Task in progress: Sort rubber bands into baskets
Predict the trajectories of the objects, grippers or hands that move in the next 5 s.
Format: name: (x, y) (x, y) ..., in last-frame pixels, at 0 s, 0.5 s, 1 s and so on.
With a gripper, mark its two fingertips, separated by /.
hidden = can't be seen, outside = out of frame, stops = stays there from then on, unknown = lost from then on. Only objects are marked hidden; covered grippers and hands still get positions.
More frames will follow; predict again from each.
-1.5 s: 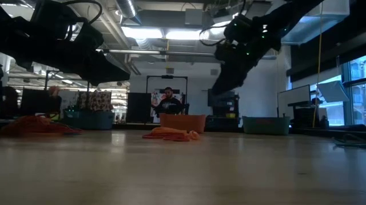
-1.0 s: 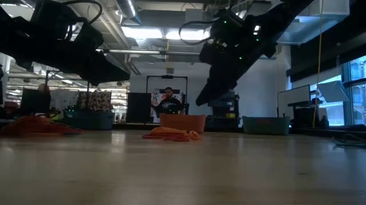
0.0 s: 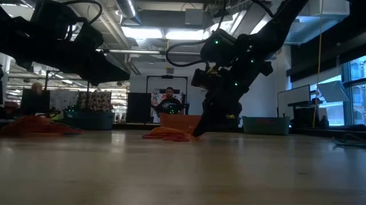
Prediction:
orange rubber band: (193, 136) (193, 120) (193, 104) (193, 92) hidden hidden hidden hidden hidden hidden hidden
orange rubber band: (173, 130) (173, 130) (173, 130) (173, 130) (173, 130) (173, 130) (173, 130) (173, 130) (173, 130) (191, 123) (191, 104)
robot's right gripper: (196, 134)/(196, 134) (196, 105)/(196, 105) (195, 96)/(195, 95) (195, 95)/(196, 94) (193, 93)/(198, 93) (186, 87)/(187, 89) (189, 120)/(189, 118) (187, 136)/(186, 134) (187, 136)/(187, 135) (204, 117)/(204, 117) (195, 91)/(195, 91)

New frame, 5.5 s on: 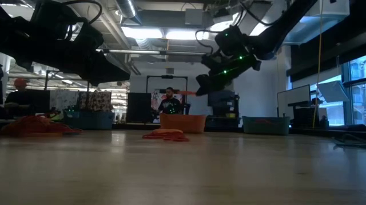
orange rubber band: (168, 132) (168, 132) (168, 132) (168, 132) (166, 132) (169, 130) (176, 118) (182, 109) hidden hidden hidden
robot's right gripper: (197, 93)/(198, 93) (195, 102)/(201, 101) (185, 107)/(185, 108) (183, 132)/(183, 131) (178, 134)/(178, 134) (181, 130)/(181, 130) (190, 109)/(190, 109) (197, 99)/(197, 99) (197, 103)/(201, 103) (185, 102)/(186, 104) (187, 129)/(185, 128)

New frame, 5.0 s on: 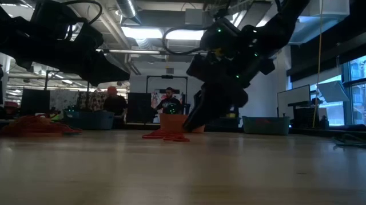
red rubber band: (176, 138) (176, 138) (176, 138) (182, 129) (194, 113) (222, 99) (240, 97) (247, 100) (255, 101) (263, 101) hidden
red rubber band: (170, 136) (170, 136) (170, 136) (171, 135) (174, 133) (189, 135) (197, 138) stops
red rubber band: (162, 136) (162, 136) (162, 136) (162, 136) (165, 135) (174, 136) (179, 136) stops
red rubber band: (156, 136) (156, 136) (156, 136) (156, 136) (158, 136) (165, 136) (168, 136) stops
robot's right gripper: (187, 129)/(185, 128) (183, 136)/(181, 134) (187, 144)/(186, 144) (190, 120)/(190, 120) (204, 98)/(204, 98) (228, 69)/(227, 69) (237, 72)/(237, 72) (249, 81)/(249, 81) (263, 86)/(263, 86) (259, 80)/(259, 80) (260, 96)/(260, 96)

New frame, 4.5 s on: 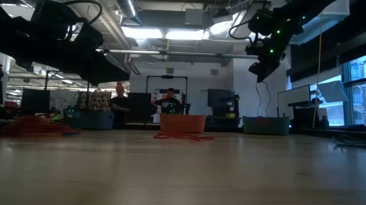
red rubber band: (197, 138) (197, 138) (197, 138) (197, 138) (197, 138) (201, 135) (219, 131) (251, 130) (259, 132) stops
red rubber band: (179, 136) (179, 136) (179, 136) (179, 136) (179, 136) (180, 136) (186, 136) (199, 136) stops
red rubber band: (168, 136) (168, 136) (168, 136) (168, 136) (168, 136) (168, 136) (175, 136) (188, 136) stops
robot's right gripper: (259, 80)/(259, 80) (260, 96)/(260, 96) (254, 104)/(259, 102) (217, 94)/(217, 97) (209, 131)/(209, 131) (210, 137)/(210, 137) (224, 115)/(224, 115) (246, 82)/(247, 82) (259, 80)/(259, 80) (252, 106)/(254, 106) (259, 128)/(263, 126)

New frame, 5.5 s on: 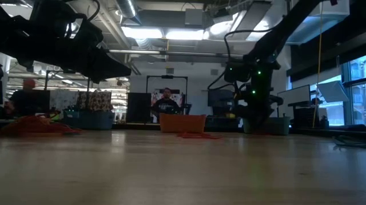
red rubber band: (260, 134) (259, 133) (259, 133) (258, 128) (259, 111) (267, 106) (261, 104) hidden hidden hidden hidden
robot's right gripper: (254, 129)/(259, 127) (257, 135)/(260, 134) (257, 133)/(257, 133) (252, 127)/(252, 127) (256, 100)/(256, 100) (266, 96)/(266, 96) (261, 94)/(261, 94) (262, 105)/(267, 103) (225, 92)/(228, 95) (218, 124)/(220, 125) (219, 136)/(221, 136)

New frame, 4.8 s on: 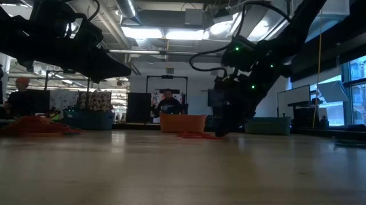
red rubber band: (202, 136) (208, 135) (222, 121) (236, 106) (250, 86) (259, 95) hidden hidden hidden hidden hidden
red rubber band: (190, 136) (192, 136) (207, 132) (223, 129) (232, 134) stops
robot's right gripper: (218, 135)/(220, 136) (222, 135)/(222, 135) (228, 112)/(228, 112) (238, 86)/(238, 86) (254, 59)/(255, 59) (263, 73)/(263, 73) (265, 99)/(266, 99) (263, 110)/(269, 107) (232, 107)/(236, 109) (230, 128)/(234, 127) (230, 138)/(234, 137)

